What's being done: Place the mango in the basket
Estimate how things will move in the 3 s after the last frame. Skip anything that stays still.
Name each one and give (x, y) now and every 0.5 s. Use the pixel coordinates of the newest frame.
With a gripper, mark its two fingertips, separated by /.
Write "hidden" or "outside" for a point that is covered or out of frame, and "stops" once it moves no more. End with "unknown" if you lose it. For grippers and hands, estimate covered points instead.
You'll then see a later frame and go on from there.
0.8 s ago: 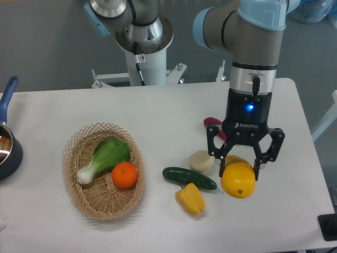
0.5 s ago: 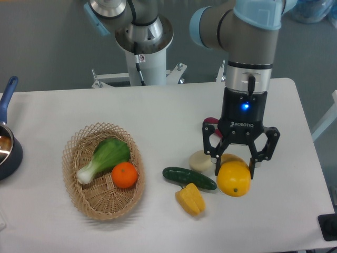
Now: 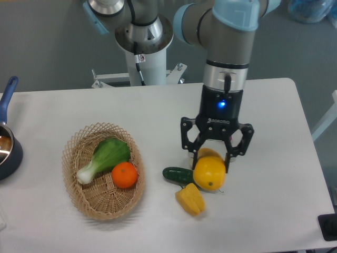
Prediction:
yellow mango: (209, 170) (161, 164) (114, 179) (106, 187) (100, 193) stops
gripper: (220, 170)/(199, 168) (170, 166)/(152, 162) (122, 180)/(105, 176) (111, 191)/(96, 188) (110, 193)/(91, 191) (116, 195)/(84, 191) (149, 193)/(117, 190)

